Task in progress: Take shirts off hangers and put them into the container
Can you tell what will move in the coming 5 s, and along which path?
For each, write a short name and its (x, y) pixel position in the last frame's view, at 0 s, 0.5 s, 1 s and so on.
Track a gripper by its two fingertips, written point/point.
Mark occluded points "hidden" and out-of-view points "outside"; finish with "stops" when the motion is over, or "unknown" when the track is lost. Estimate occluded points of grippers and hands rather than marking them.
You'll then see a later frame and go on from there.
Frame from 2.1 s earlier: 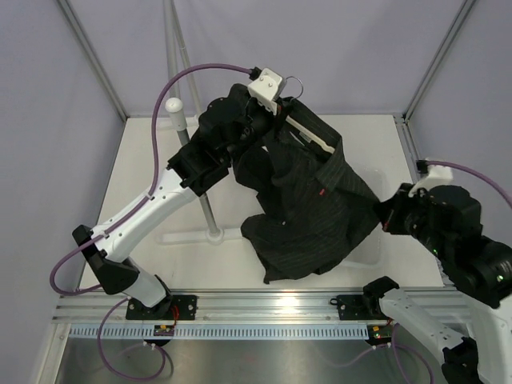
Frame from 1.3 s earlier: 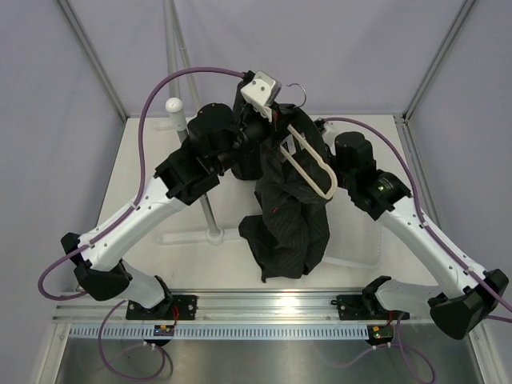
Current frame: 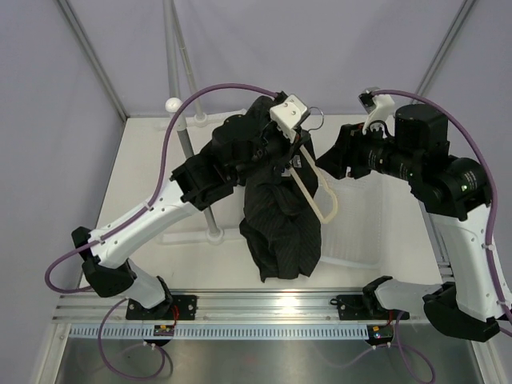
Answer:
dark pinstriped shirt: (278, 196) (278, 196) (278, 201) (279, 204) (281, 199) (280, 201) (278, 201) (278, 203) (279, 221) (276, 226) (276, 226)
cream plastic hanger: (298, 160) (301, 158) (303, 163) (308, 172) (317, 176) (325, 181) (345, 180) (347, 163) (278, 125) (202, 111) (181, 111)
robot's left gripper: (310, 134)/(310, 134) (313, 134)/(313, 134) (313, 133)/(313, 133) (274, 145)/(305, 173) (275, 187)/(300, 209) (273, 173)/(277, 175) (263, 150)/(263, 150) (275, 158)/(276, 158) (284, 223)/(285, 223) (260, 234)/(260, 234) (261, 238)/(261, 238)
robot's right gripper: (318, 162)/(332, 157) (327, 186)/(338, 181) (338, 189)/(338, 189) (350, 195)/(350, 195) (365, 201)/(365, 201) (378, 207)/(378, 207) (397, 209)/(397, 209) (430, 213)/(430, 213) (323, 135)/(323, 135) (254, 111)/(254, 111) (231, 112)/(231, 112)

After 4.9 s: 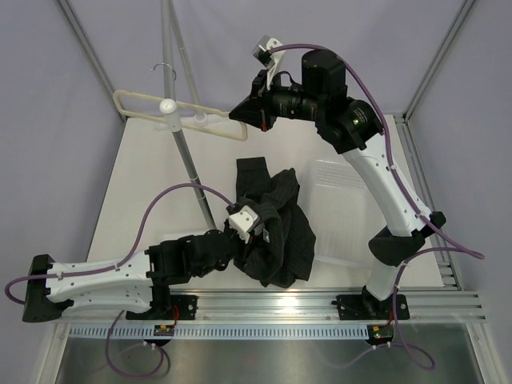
dark pinstriped shirt: (276, 226) (276, 226) (300, 207) (325, 174) (352, 136) (348, 132) (334, 130) (344, 138) (354, 140) stops
cream plastic hanger: (178, 113) (187, 106) (188, 106) (183, 110) stops
robot's left gripper: (260, 237)/(261, 238) (269, 234)/(269, 234) (323, 182)/(324, 183) (356, 111)/(357, 111) (384, 85)/(384, 86) (362, 59)/(362, 60) (359, 55)/(359, 56) (374, 62)/(374, 63) (379, 61)/(380, 62) stops
robot's right gripper: (231, 114)/(231, 114) (247, 123)/(270, 102) (367, 156)/(401, 148) (363, 200)/(391, 195) (360, 205)/(389, 202) (345, 207)/(373, 204) (312, 227)/(333, 216) (317, 229)/(321, 224) (341, 247)/(349, 226) (380, 260)/(390, 222) (357, 238)/(357, 238)

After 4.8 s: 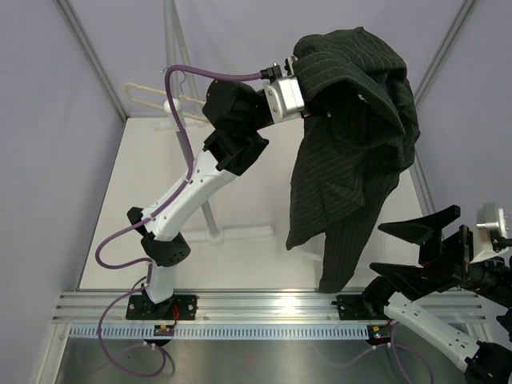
dark pinstriped shirt: (353, 142) (350, 144) (358, 142) (365, 141) (375, 137) (374, 138) (370, 146) (353, 180) (334, 191) (336, 207) (338, 217)
cream plastic hanger: (184, 108) (181, 110) (180, 111) (179, 112) (180, 107) (180, 107) (180, 108) (179, 108) (174, 112) stops
robot's left gripper: (381, 62)/(381, 63) (381, 62)/(381, 63) (385, 69)/(385, 70) (389, 80)/(389, 81) (388, 98)/(388, 99) (387, 108)/(387, 109) (378, 128)/(378, 129) (335, 155)/(335, 155) (308, 150)/(308, 150) (343, 182)/(344, 183) (344, 218)/(344, 218)
robot's right gripper: (372, 260)/(379, 224) (296, 225)/(296, 225) (297, 200)/(297, 200) (328, 175)/(328, 175) (353, 160)/(353, 160) (349, 158)/(349, 158) (346, 181)/(346, 181) (335, 195)/(335, 195) (343, 202)/(343, 202) (408, 188)/(408, 188) (432, 199)/(432, 199)

